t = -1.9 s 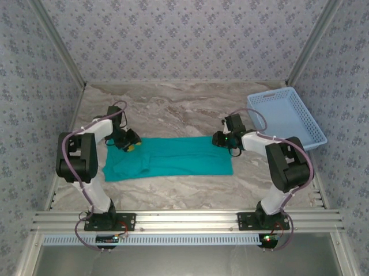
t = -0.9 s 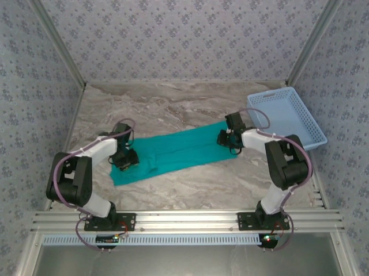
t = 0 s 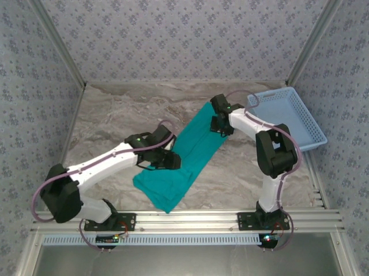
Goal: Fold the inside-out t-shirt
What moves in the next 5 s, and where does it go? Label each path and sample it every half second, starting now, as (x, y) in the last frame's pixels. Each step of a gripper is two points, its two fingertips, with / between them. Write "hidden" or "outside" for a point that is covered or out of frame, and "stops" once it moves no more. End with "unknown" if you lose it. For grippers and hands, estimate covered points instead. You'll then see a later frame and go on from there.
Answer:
teal t-shirt: (184, 158) (189, 154) (194, 150) (196, 150) (197, 150) (197, 151) (197, 151) (195, 154) (191, 162) (191, 151) (189, 145)
robot's left gripper: (169, 166)/(178, 166) (154, 181)/(162, 182) (191, 184)/(198, 185) (196, 169)/(203, 173) (179, 180)/(178, 194) (184, 187)/(179, 199) (187, 188)/(182, 199) (183, 200)/(183, 200) (180, 199)/(180, 200) (171, 158)/(171, 158) (171, 131)/(171, 131)
robot's right gripper: (215, 129)/(223, 131) (201, 126)/(209, 127) (186, 117)/(193, 117) (208, 107)/(216, 108) (218, 139)/(226, 125) (223, 196)/(216, 180) (228, 198)/(220, 183) (224, 194)/(224, 194) (215, 200)/(215, 200) (211, 157)/(211, 157) (206, 131)/(206, 131)

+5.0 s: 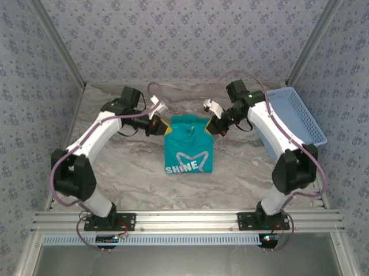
teal t-shirt: (189, 145) (190, 142) (191, 139) (189, 150) (186, 160) (185, 167) (185, 170) (184, 169) stops
robot's left gripper: (171, 130)/(171, 130) (178, 114)/(179, 114) (165, 105)/(176, 105) (140, 108)/(158, 107) (118, 129)/(137, 123) (145, 142)/(160, 146) (156, 146)/(163, 156) (157, 147)/(158, 150) (154, 139)/(156, 142) (132, 126)/(140, 126) (126, 141)/(134, 140)
robot's right gripper: (206, 131)/(206, 131) (207, 120)/(207, 120) (218, 114)/(224, 113) (191, 127)/(198, 126) (173, 166)/(178, 162) (188, 144)/(196, 140) (184, 139)/(192, 136) (183, 138)/(192, 136) (185, 133)/(193, 132) (156, 150)/(161, 145) (157, 160)/(159, 158)

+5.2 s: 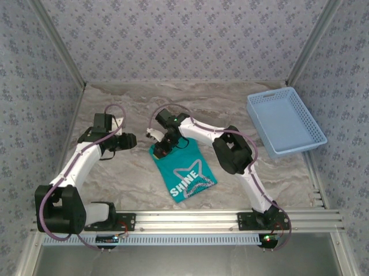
robot's left gripper: (127, 143)/(135, 141) (135, 153)/(141, 150) (152, 160)/(157, 158) (153, 162)/(156, 160) (153, 162)/(155, 160) (153, 162)/(155, 161) (153, 162)/(155, 161) (152, 162)/(158, 159) (143, 145)/(153, 142) (149, 150)/(158, 146) (149, 150)/(158, 146)
robot's right gripper: (156, 157)/(157, 157) (153, 152)/(154, 152) (157, 145)/(158, 145) (155, 151)/(157, 149) (158, 156)/(161, 153) (157, 155)/(160, 151) (159, 154)/(160, 152) (159, 150)/(161, 147) (184, 108)/(195, 102) (185, 135)/(193, 132) (180, 139)/(186, 136)

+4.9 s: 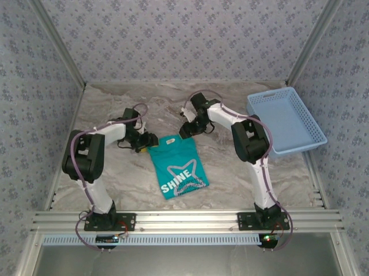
teal t-shirt: (178, 165) (180, 161) (178, 139) (174, 129) (176, 156) (180, 158) (179, 154) (178, 151) (178, 148) (177, 145) (175, 143)
robot's left gripper: (149, 150)/(158, 146) (155, 146)/(155, 145) (157, 122)/(157, 122) (163, 123)/(164, 124) (160, 163)/(161, 164) (166, 168)/(166, 169) (159, 154)/(159, 154) (156, 152)/(157, 151) (158, 149)/(158, 149) (158, 148)/(159, 148) (155, 134)/(155, 134)
robot's right gripper: (181, 138)/(188, 136) (182, 137)/(182, 137) (184, 115)/(184, 115) (190, 122)/(191, 121) (200, 159)/(201, 158) (203, 159)/(203, 159) (195, 143)/(196, 143) (191, 142)/(191, 142) (187, 130)/(187, 130) (183, 131)/(183, 131) (183, 130)/(184, 130)

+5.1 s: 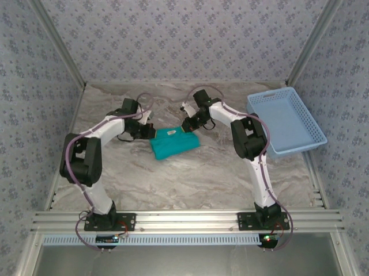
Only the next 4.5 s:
robot's left gripper: (154, 136)/(155, 136) (152, 141)/(153, 141) (145, 117)/(154, 117) (161, 145)/(165, 146) (163, 143)/(168, 144) (165, 142)/(170, 142) (164, 142)/(169, 143) (132, 113)/(152, 116) (110, 145)/(130, 147) (108, 135)/(127, 135)
robot's right gripper: (183, 130)/(184, 130) (184, 131)/(184, 131) (185, 131)/(185, 131) (185, 131)/(186, 131) (185, 116)/(192, 115) (178, 133)/(178, 133) (180, 135)/(181, 134) (197, 108)/(216, 102) (240, 132)/(260, 131) (242, 128)/(262, 126)

